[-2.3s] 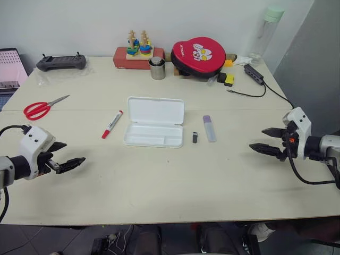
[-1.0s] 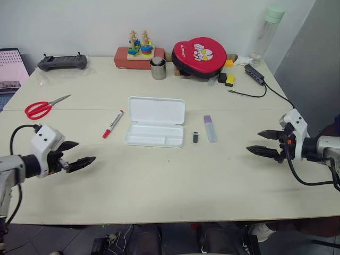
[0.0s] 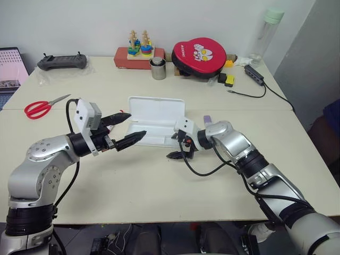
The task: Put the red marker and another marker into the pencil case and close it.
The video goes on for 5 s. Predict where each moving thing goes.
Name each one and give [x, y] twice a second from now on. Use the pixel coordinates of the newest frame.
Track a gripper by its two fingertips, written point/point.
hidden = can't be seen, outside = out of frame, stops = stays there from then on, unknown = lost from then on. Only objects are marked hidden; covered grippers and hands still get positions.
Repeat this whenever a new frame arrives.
white plastic pencil case: [156, 122] [158, 121] [161, 120] [159, 140] [157, 146] [157, 146] [159, 146] [160, 146] [157, 146] stops
red and white marker: [113, 124] [113, 124] [113, 124] [113, 124] [113, 124] [114, 121] [119, 102] [125, 83] [144, 116] [155, 149] [155, 156]
left gripper: [147, 132]/[131, 115] [143, 129]/[127, 112] [141, 129]/[125, 112] [133, 130]/[116, 113] [115, 117]/[95, 108] [118, 118]/[100, 110] [125, 100]/[112, 94] [131, 82]/[123, 77] [149, 118]/[147, 112] [159, 152]/[159, 144] [178, 150]/[174, 131]
right gripper: [166, 156]/[171, 137] [167, 153]/[171, 141] [169, 147]/[171, 142] [173, 167]/[174, 161] [169, 146]/[171, 130] [168, 107]/[178, 85] [174, 108]/[184, 85] [181, 108]/[190, 85] [191, 118]/[200, 94] [196, 132]/[204, 107] [200, 135]/[211, 116]

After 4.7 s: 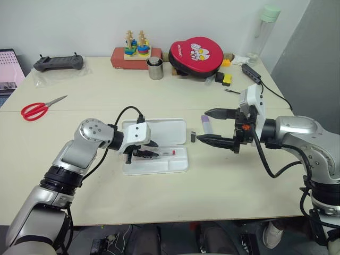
translucent marker with purple cap: [208, 128] [209, 129] [209, 129] [211, 127] [209, 107] [182, 136] [154, 165] [148, 167] stops
left gripper: [159, 155]/[158, 146] [191, 147]/[185, 121] [193, 125]/[181, 103] [194, 123]/[181, 101] [165, 133]/[154, 113] [142, 148]/[131, 127] [119, 164]/[108, 142] [119, 163]/[108, 141] [148, 154]/[138, 131] [164, 142]/[154, 120] [171, 135]/[161, 113]
right gripper: [196, 137]/[204, 113] [202, 133]/[216, 118] [205, 135]/[217, 124] [210, 133]/[215, 129] [209, 116]/[215, 113] [184, 143]/[188, 137] [159, 169]/[161, 160] [154, 173]/[155, 159] [154, 138]/[160, 112] [177, 127]/[187, 110] [187, 135]/[197, 123]

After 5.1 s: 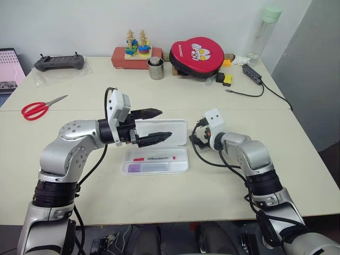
small black USB drive: [194, 137] [198, 137] [205, 136] [203, 135] [203, 135] [201, 131] [187, 121] [181, 162] stops
left gripper: [172, 133]/[163, 112] [173, 132]/[163, 111] [174, 130]/[164, 109] [174, 129]/[164, 108] [174, 129]/[164, 108] [173, 129]/[163, 108] [165, 132]/[155, 111] [150, 145]/[144, 122] [154, 143]/[146, 121] [139, 129]/[127, 110] [127, 120]/[111, 103]
right gripper: [190, 137]/[199, 125] [195, 138]/[201, 132] [202, 139]/[207, 134] [197, 137]/[204, 129] [195, 135]/[203, 126] [198, 134]/[202, 129] [185, 124]/[188, 120] [177, 164]/[181, 159] [174, 170]/[181, 151] [167, 134]/[173, 124] [167, 118]/[168, 116]

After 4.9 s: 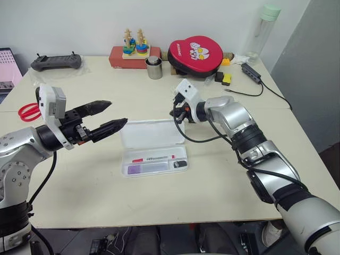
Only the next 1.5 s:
white plastic pencil case: [154, 148] [154, 153] [155, 156] [155, 160]
left gripper: [127, 119]/[112, 103] [123, 119]/[106, 105] [118, 119]/[100, 107] [113, 119]/[93, 109]
right gripper: [169, 113]/[171, 112] [179, 121]/[183, 117] [194, 125]/[202, 117] [210, 128]/[220, 117]

